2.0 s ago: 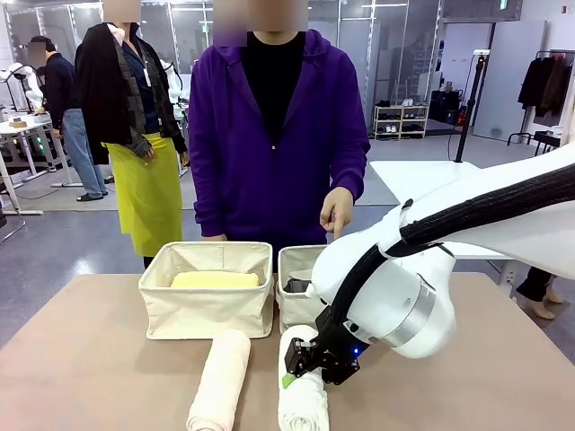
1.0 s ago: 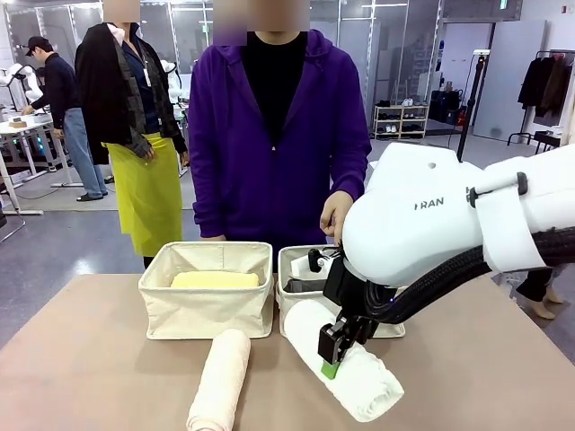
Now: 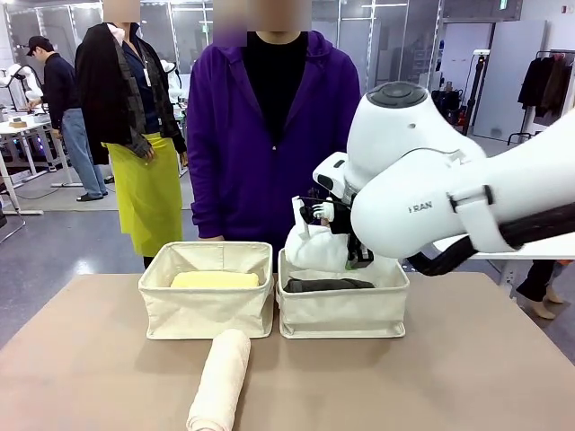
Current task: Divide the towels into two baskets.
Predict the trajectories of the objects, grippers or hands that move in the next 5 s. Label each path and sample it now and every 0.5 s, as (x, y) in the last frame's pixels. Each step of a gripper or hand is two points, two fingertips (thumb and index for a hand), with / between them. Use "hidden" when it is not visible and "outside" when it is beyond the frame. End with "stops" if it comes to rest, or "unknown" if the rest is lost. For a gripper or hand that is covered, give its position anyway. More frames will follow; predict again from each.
rolled white towel: (341, 254) (343, 264) (344, 273) (343, 276) stops
hand on the right: (326, 234)/(339, 252) outside outside outside outside outside outside (341, 259)/(347, 270) stops
robot's right gripper: (349, 248)/(352, 267) (349, 254)/(352, 270) (347, 268)/(353, 291) (346, 260)/(353, 290) (346, 240)/(352, 271) (347, 238)/(352, 269) (347, 239)/(352, 270) (347, 236)/(351, 266) (394, 241)/(390, 269) (500, 288)/(502, 291) outside

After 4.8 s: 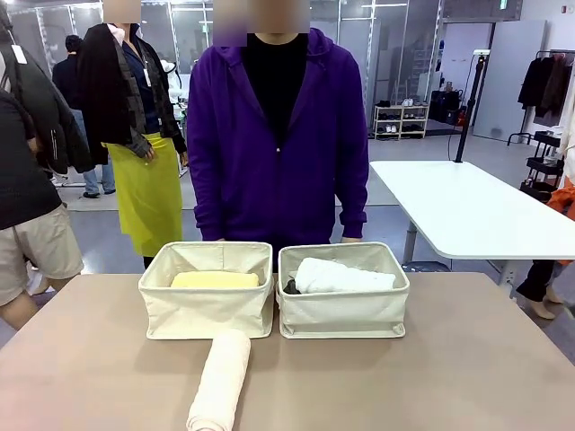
hand on the left: (226, 260)/(218, 273) (229, 260)/(222, 273) (238, 258)/(230, 271) (240, 257)/(233, 269) (228, 259)/(221, 271) (219, 259)/(212, 271) (222, 259)/(215, 272) stops
hand on the right: (341, 259)/(347, 270) (338, 255)/(344, 268) (330, 232)/(337, 245) (323, 222)/(332, 247) (319, 222)/(331, 248) stops
robot's left gripper: outside outside outside outside (38, 313)/(40, 340) (152, 307)/(135, 332) (204, 335)/(175, 354) (232, 373)/(199, 388) (242, 398)/(212, 410) (239, 406)/(224, 413) (242, 406)/(230, 411)

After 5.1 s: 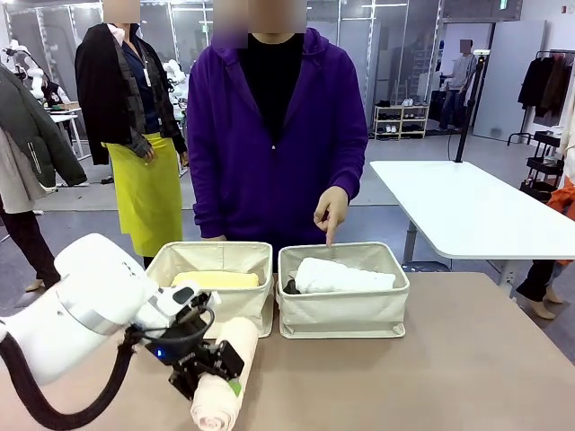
rolled pale pink towel: (226, 374) (224, 340) (222, 306) (236, 280) (304, 258) (342, 246) (341, 243) (342, 241) (339, 250) (328, 264) (327, 267)
hand on the right: (317, 222)/(329, 248) (317, 222)/(328, 248) (317, 222)/(328, 248) (316, 222)/(327, 248) (315, 222)/(326, 248) (315, 225)/(326, 249) (318, 232)/(328, 253) (328, 253)/(336, 265) (334, 254)/(342, 267) stops
robot's left gripper: (244, 399)/(232, 404) (233, 333)/(222, 334) (234, 319)/(225, 316) (234, 317)/(225, 313) (303, 286)/(299, 277) (326, 259)/(327, 248) (325, 254)/(326, 245) (325, 255)/(325, 246) (326, 257)/(326, 241) (329, 258)/(329, 231) (329, 258)/(329, 231)

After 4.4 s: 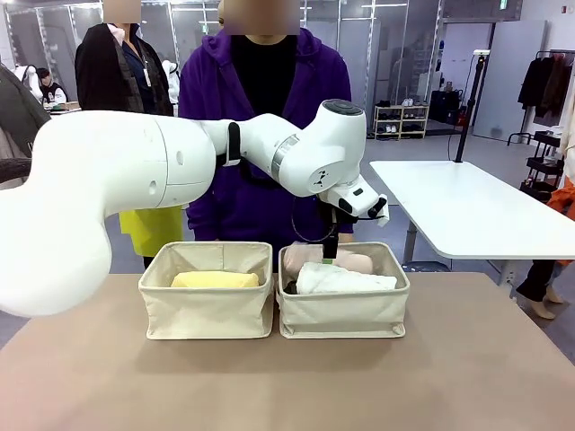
robot's left gripper: (328, 259)/(329, 231) (329, 257)/(330, 230) (329, 259)/(329, 231) (329, 259)/(329, 231) (327, 232)/(318, 213) (316, 224)/(304, 211) (316, 224)/(304, 211) (317, 222)/(304, 214) (253, 170)/(239, 192) (102, 163)/(107, 204) outside

